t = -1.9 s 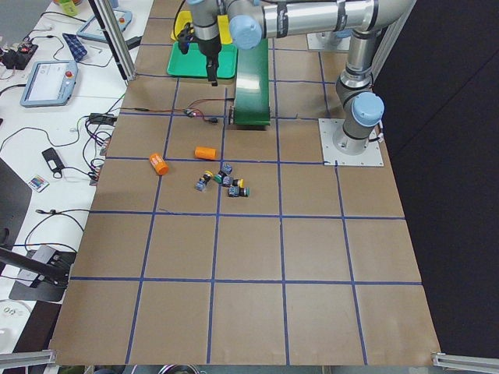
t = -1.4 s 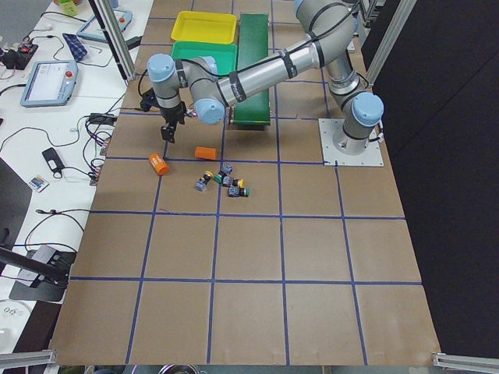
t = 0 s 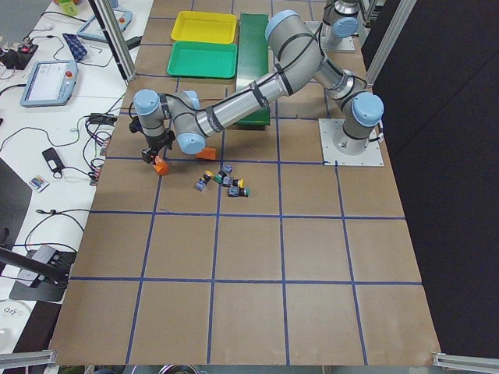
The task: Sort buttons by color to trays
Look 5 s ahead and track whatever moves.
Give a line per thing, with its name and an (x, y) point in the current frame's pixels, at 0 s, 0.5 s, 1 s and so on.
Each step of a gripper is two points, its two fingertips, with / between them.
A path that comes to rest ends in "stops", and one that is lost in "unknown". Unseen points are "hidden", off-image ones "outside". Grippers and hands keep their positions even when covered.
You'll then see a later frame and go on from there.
orange cylinder with white print: (158, 164) (159, 164) (164, 161) (183, 145) (215, 118) (245, 93) (249, 96) (253, 99) (253, 97) (254, 94) (254, 92)
robot's left gripper: (156, 163)/(170, 149) (156, 167)/(172, 154) (157, 168)/(171, 158) (176, 149)/(182, 140) (212, 109)/(219, 102) (241, 97)/(250, 92) (252, 99)/(261, 94) (239, 97)/(255, 88) (222, 125)/(237, 112) (188, 157)/(202, 141) (186, 176)/(198, 159)

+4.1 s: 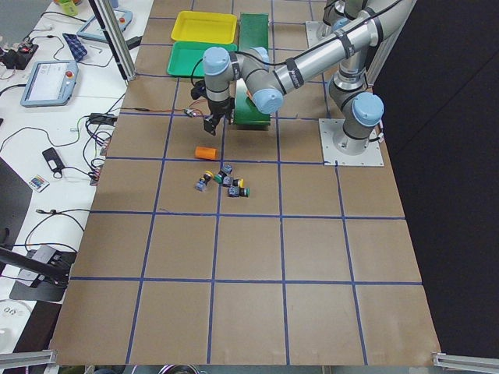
orange cylinder with white print: (253, 97) (254, 94) (254, 91) (254, 88) (254, 86) (254, 83) (254, 81) (254, 78) hidden hidden hidden
yellow push button: (203, 181) (203, 181) (204, 181) (205, 180) (205, 179) (207, 169) (209, 152) (211, 135) (223, 120) (237, 106) (247, 98)
robot's left gripper: (215, 133)/(229, 119) (185, 164)/(198, 148) (188, 178)/(199, 161) (194, 184)/(205, 166) (199, 185)/(209, 168) (205, 187)/(215, 170) (205, 185)/(213, 170) (212, 150)/(216, 135) (240, 113)/(239, 101) (250, 105)/(248, 93) (236, 112)/(236, 96)

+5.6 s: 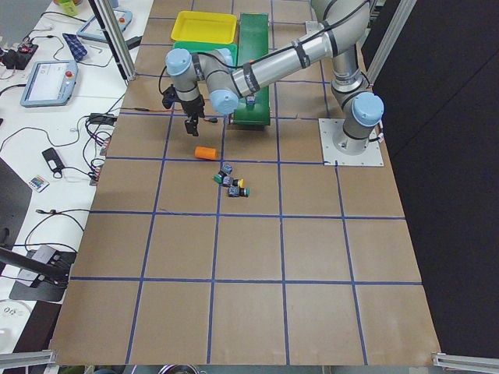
orange cylinder with white print: (253, 68) (253, 66) (253, 64) (253, 62) hidden hidden hidden hidden hidden hidden (253, 46)
plain orange cylinder: (206, 153) (206, 153) (206, 153) (206, 153) (217, 130) (229, 107) (243, 98) (256, 94) (255, 92) (254, 91) (253, 89)
yellow push button: (250, 98) (250, 95) (250, 92) (250, 88) (250, 86) (250, 85) hidden hidden hidden hidden hidden
robot's left gripper: (198, 135)/(203, 118) (186, 157)/(195, 141) (195, 162)/(201, 145) (204, 163)/(209, 145) (210, 156)/(213, 147) (222, 120)/(227, 112) (251, 94)/(258, 88) (253, 101)/(262, 95) (243, 97)/(258, 88) (231, 114)/(242, 98) (227, 138)/(235, 120)

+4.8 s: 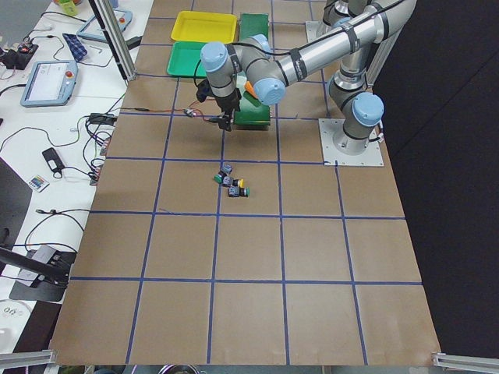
orange cylinder with white print: hidden (253, 44) (253, 42) (253, 40) (253, 38) (253, 36) (253, 34) (253, 32) (253, 30) stops
plain orange cylinder: (253, 90) hidden hidden hidden (254, 78) (254, 76) (254, 73) (254, 71) (254, 69) hidden hidden
yellow push button: hidden (251, 66) (251, 65) (251, 63) (251, 60) (251, 58) (251, 56) (252, 55) hidden hidden hidden
green push button: (223, 173) (223, 173) (223, 173) (223, 173) (223, 173) (223, 172) (223, 157) (230, 133) (244, 101) (247, 101) (250, 99)
robot's left gripper: (229, 130)/(238, 112) (224, 150)/(231, 132) (217, 172)/(223, 154) (215, 178)/(222, 161) (218, 180)/(226, 163) (226, 180)/(234, 162) (225, 173)/(231, 158) (231, 134)/(234, 119) (248, 108)/(248, 95) (252, 107)/(251, 92) (235, 114)/(235, 98)
robot's right gripper: outside outside outside outside outside outside outside outside (268, 8)/(252, 2) (269, 9)/(253, 5) (270, 14)/(254, 11)

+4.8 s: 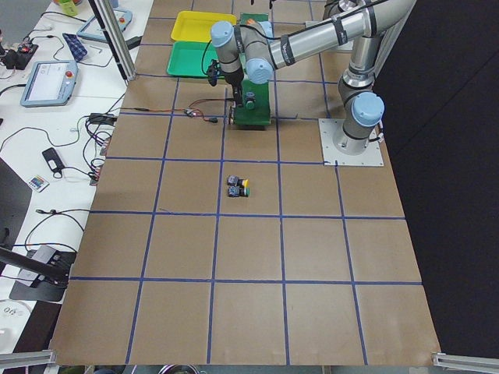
plain orange cylinder: hidden hidden (254, 59) (254, 58) (254, 56) (254, 53) (254, 51) (254, 49) (254, 47) (254, 45) (254, 43)
yellow push button: hidden hidden (252, 43) (252, 42) (252, 40) (252, 38) (252, 36) (252, 33) (251, 31) (239, 29) (227, 28)
green push button: (249, 100) (250, 98) (250, 95) (250, 92) (250, 90) (250, 87) (250, 84) (250, 81) (250, 79) hidden hidden
yellow push button: (238, 182) (238, 182) (238, 182) (238, 181) (239, 180) (240, 180) (242, 178) (243, 177) (244, 175) (243, 162) (242, 149)
robot's left gripper: (242, 107)/(241, 91) (225, 139)/(228, 120) (229, 172)/(232, 152) (230, 184)/(232, 164) (229, 188)/(232, 168) (232, 183)/(236, 163) (237, 180)/(241, 162) (235, 174)/(240, 156) (236, 176)/(241, 158) (238, 177)/(244, 160) (238, 169)/(240, 161)
robot's right gripper: (270, 10)/(254, 6) (270, 18)/(254, 16) (261, 24)/(245, 22) (265, 31)/(249, 30) (264, 32)/(248, 31) (264, 32)/(248, 31) (264, 34)/(249, 34) (261, 35)/(250, 34) (256, 33)/(250, 33) (236, 24)/(231, 23) (227, 20)/(221, 18)

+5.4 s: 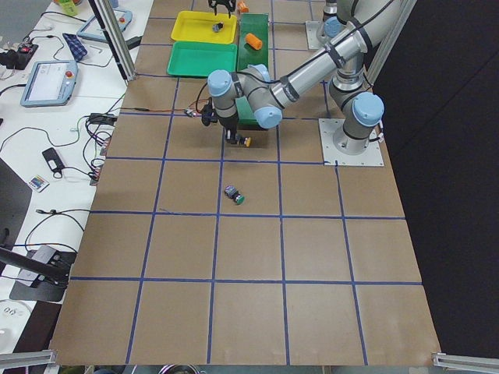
plain orange cylinder: (253, 41) hidden hidden (253, 35) (253, 33) (253, 31) (253, 29) (253, 27) (253, 25) stops
yellow push button: (241, 140) (245, 105) hidden hidden hidden hidden (248, 88) (248, 85) (248, 83) hidden hidden
green push button: (234, 195) (234, 195) (234, 195) (234, 195) (234, 195) (234, 195) (234, 195) (235, 194) (235, 193) (239, 157) (243, 111)
robot's left gripper: (234, 144)/(235, 136) (239, 106)/(239, 99) (240, 105)/(239, 93) (226, 130)/(225, 112) (218, 172)/(224, 154) (226, 191)/(236, 173) (225, 196)/(237, 179) (225, 197)/(236, 180) (230, 196)/(236, 188) (228, 163)/(232, 155) (235, 115)/(236, 108)
robot's right gripper: (230, 19)/(218, 17) (240, 16)/(224, 15) (255, 16)/(239, 16) (260, 17)/(243, 17) (261, 18)/(245, 18) (263, 23)/(247, 24) (263, 24)/(247, 24) (263, 24)/(247, 25) stops

